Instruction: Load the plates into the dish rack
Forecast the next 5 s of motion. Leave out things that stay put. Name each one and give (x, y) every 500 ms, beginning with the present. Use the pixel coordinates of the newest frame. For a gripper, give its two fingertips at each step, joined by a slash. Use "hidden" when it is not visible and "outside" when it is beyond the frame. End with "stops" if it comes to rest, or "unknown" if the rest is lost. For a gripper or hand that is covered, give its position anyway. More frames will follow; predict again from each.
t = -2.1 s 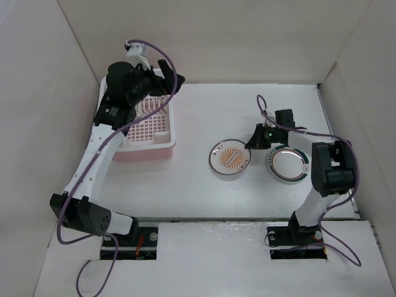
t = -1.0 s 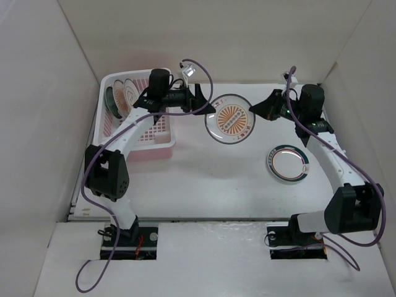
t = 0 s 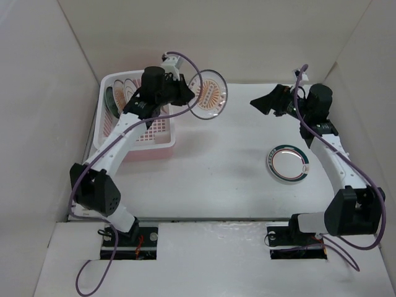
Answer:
orange sunburst plate: (207, 95) (143, 70) hidden hidden (141, 95) stops
robot's left gripper: (193, 94)/(194, 94) (132, 74)/(133, 74) (133, 84)/(135, 84) (136, 91)/(137, 91) (138, 95)/(139, 95) (140, 99)/(141, 99) (137, 103)/(144, 102) (145, 100)/(159, 99) (151, 86)/(175, 85) (209, 103)/(229, 105) (243, 145)/(259, 148)
robot's right gripper: (251, 101)/(262, 101) (241, 110)/(253, 111) (236, 114)/(248, 116) (235, 115)/(247, 116) (235, 115)/(247, 116) (235, 115)/(247, 116) (234, 115)/(246, 116) (234, 115)/(246, 116) (243, 110)/(259, 111) (297, 87)/(319, 87) (294, 101)/(317, 98)

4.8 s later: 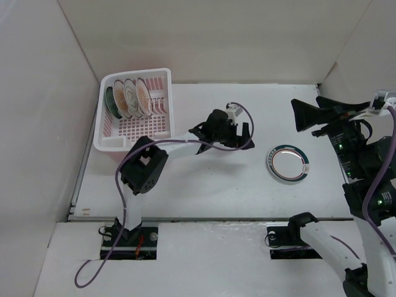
white plate with green and red rim: (288, 163) (288, 163) (288, 163) (289, 164) (290, 164) (291, 166) (282, 156) (212, 93) (154, 64) hidden hidden
robot's left gripper: (238, 141)/(254, 144) (255, 144)/(269, 146) (264, 153)/(277, 154) (271, 157)/(283, 158) (272, 159)/(276, 159) (274, 159)/(274, 159) (267, 146)/(268, 146) (203, 78)/(204, 78) (137, 64)/(138, 64) (140, 78)/(141, 78) (142, 78)/(143, 78)
robot's right gripper: (295, 97)/(317, 95) (293, 103)/(315, 98) (295, 107)/(316, 100) (293, 108)/(315, 101) (297, 111)/(318, 103) (295, 112)/(316, 104) (296, 111)/(317, 103) (288, 103)/(310, 98) (248, 104)/(268, 102) (247, 102)/(267, 100) (244, 104)/(264, 101)

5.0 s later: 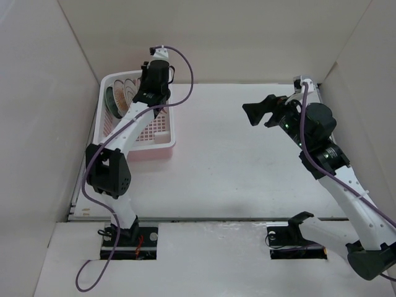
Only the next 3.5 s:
robot's left gripper: (142, 78)/(143, 78) (147, 84)/(148, 84) (148, 90)/(149, 90) (148, 95)/(151, 95) (149, 93)/(162, 94) (143, 86)/(169, 83) (109, 131)/(136, 121) (100, 147)/(126, 138)
robot's right gripper: (244, 104)/(264, 101) (242, 105)/(262, 101) (242, 105)/(261, 102) (242, 106)/(260, 102) (242, 107)/(260, 102) (242, 107)/(262, 103) (266, 122)/(290, 119) (286, 142)/(309, 137)

